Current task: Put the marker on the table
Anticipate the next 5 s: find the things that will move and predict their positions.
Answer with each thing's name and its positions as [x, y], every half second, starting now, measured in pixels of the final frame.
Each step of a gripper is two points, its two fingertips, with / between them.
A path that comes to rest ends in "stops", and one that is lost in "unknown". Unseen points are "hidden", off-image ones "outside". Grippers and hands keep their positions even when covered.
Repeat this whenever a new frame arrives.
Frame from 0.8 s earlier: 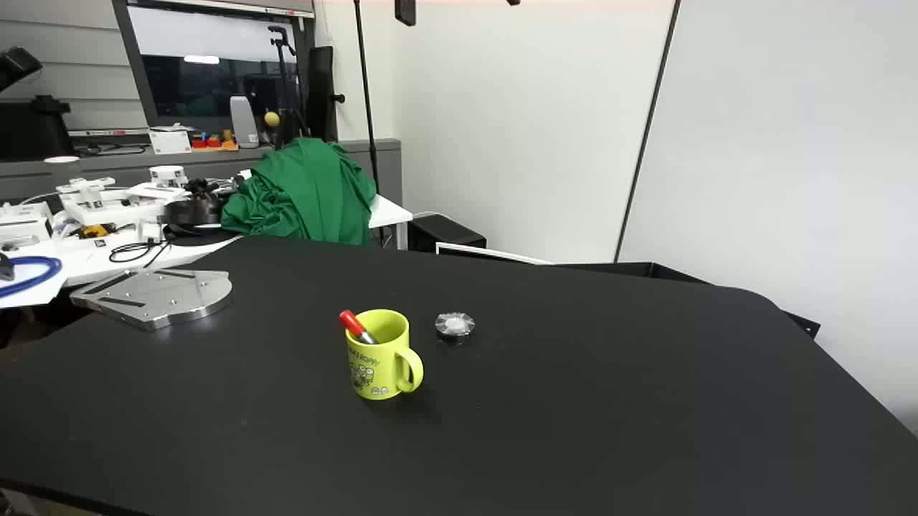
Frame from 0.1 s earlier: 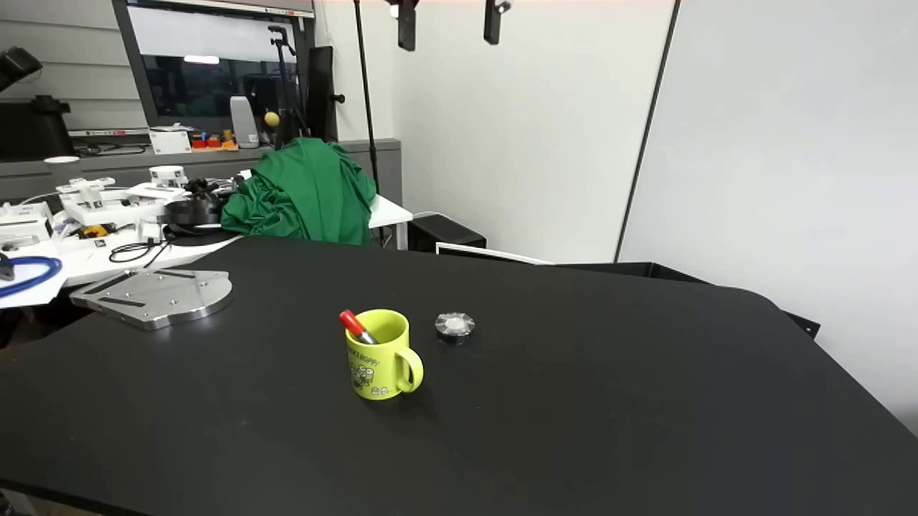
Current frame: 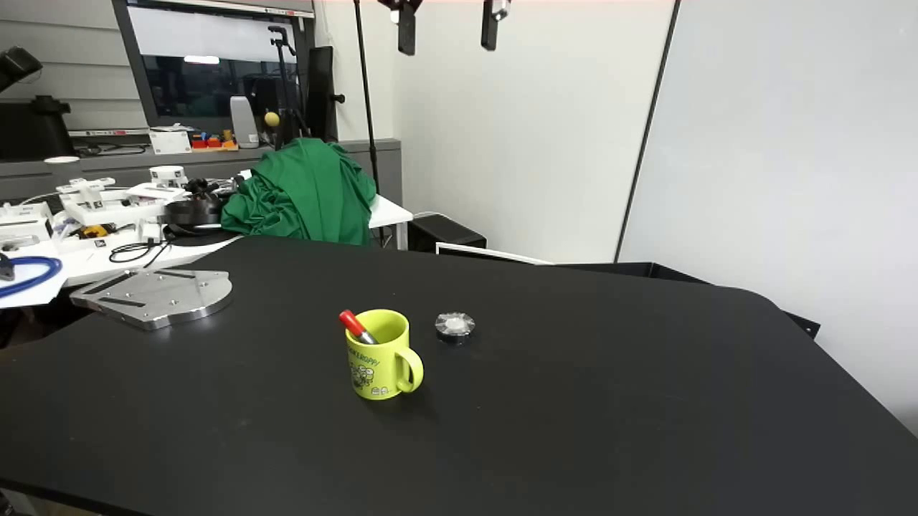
gripper: [485, 49]/[411, 53] [467, 121]/[410, 118] [431, 198]/[395, 194] [369, 224]/[347, 222] [359, 234]/[339, 227] [360, 245]/[340, 238] [368, 295]/[348, 284] [358, 321]/[340, 308] [343, 326]/[333, 316] [336, 320]/[334, 317] [346, 312]/[339, 305]

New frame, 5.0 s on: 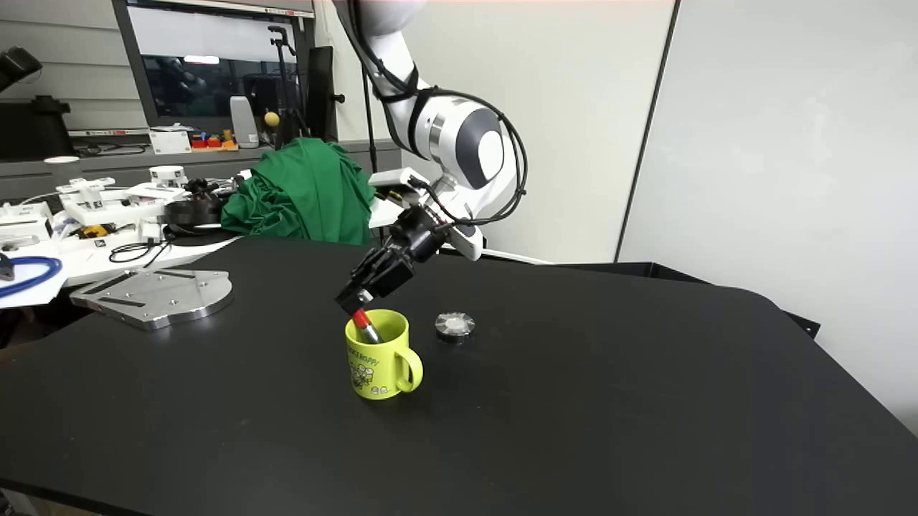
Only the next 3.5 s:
marker with red cap: [377, 341] [379, 336] [380, 331] [440, 310] [499, 288] [557, 271] [578, 314] [595, 348]
gripper: [346, 312]/[339, 305] [354, 307]/[351, 303] [359, 296]/[356, 293] [339, 222]/[336, 219] [410, 204]/[406, 200] [532, 252]/[529, 246] [560, 336]/[558, 329] [527, 291]/[523, 274]

